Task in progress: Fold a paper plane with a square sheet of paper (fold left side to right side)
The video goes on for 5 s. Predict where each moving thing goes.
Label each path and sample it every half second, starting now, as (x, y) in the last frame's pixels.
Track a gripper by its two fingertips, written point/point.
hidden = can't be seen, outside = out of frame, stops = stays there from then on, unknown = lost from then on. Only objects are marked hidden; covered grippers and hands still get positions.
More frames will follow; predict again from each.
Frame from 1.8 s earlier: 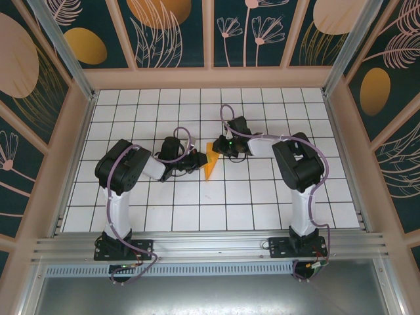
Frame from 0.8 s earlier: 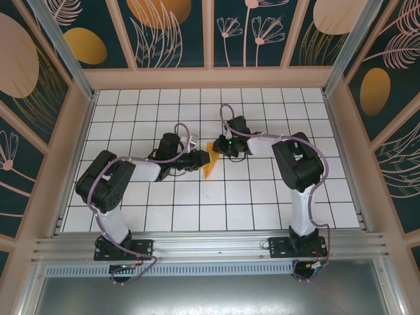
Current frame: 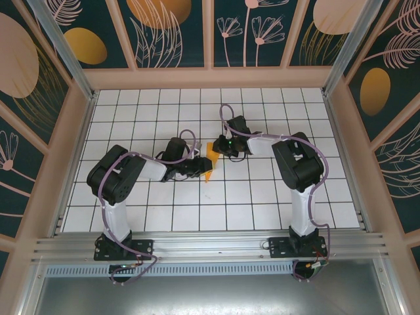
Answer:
robot's right gripper: (215, 149)/(217, 150) (216, 149)/(217, 149) (219, 150)/(219, 150) (212, 155)/(212, 155) (214, 154)/(214, 154) (214, 152)/(214, 152) (224, 138)/(224, 138) (226, 136)/(226, 136) (212, 154)/(212, 154) stops

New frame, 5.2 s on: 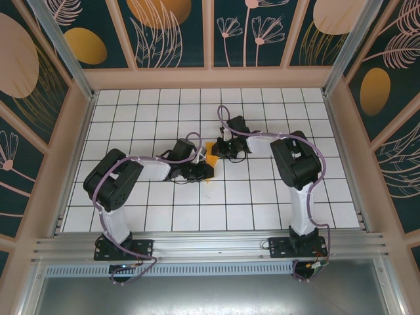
orange paper plane: (213, 156) (213, 156) (213, 156) (213, 156) (213, 155) (214, 155) (216, 154) (219, 157) (226, 160) stops
robot's left gripper: (212, 176)/(215, 176) (211, 178)/(214, 177) (211, 179)/(214, 178) (212, 180)/(215, 179) (211, 185)/(213, 184) (195, 154)/(199, 152) (173, 133)/(184, 129) (170, 133)/(181, 128) (169, 133)/(181, 128) (167, 133)/(180, 128) (163, 136)/(177, 130)
robot's right gripper: (212, 154)/(212, 154) (213, 154)/(213, 154) (212, 154)/(213, 154) (212, 154)/(213, 154) (212, 154)/(213, 154) (213, 145)/(219, 146) (217, 147)/(230, 150) (223, 158)/(223, 158) (245, 165)/(250, 167) (217, 155)/(234, 154) (217, 173)/(235, 168)

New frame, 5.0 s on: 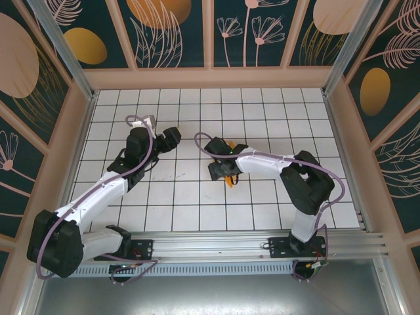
orange paper plane: (227, 161) (227, 161) (227, 161) (228, 153) (226, 137) (223, 124) (224, 128) stops
robot's left gripper: (163, 136)/(177, 130) (163, 136)/(177, 131) (163, 136)/(177, 131) (163, 136)/(177, 131) (162, 137)/(177, 132) (159, 137)/(178, 131) (158, 138)/(177, 132) (155, 134)/(174, 127) (136, 127)/(154, 116) (104, 143)/(124, 129) (107, 151)/(130, 144)
robot's right gripper: (217, 173)/(235, 167) (227, 168)/(238, 165) (226, 166)/(233, 166) (229, 167)/(231, 167) (225, 136)/(226, 136) (223, 130)/(223, 130) (221, 135)/(224, 135) (219, 134)/(228, 133) (230, 121)/(247, 120) (284, 131)/(307, 138) (289, 143)/(310, 150)

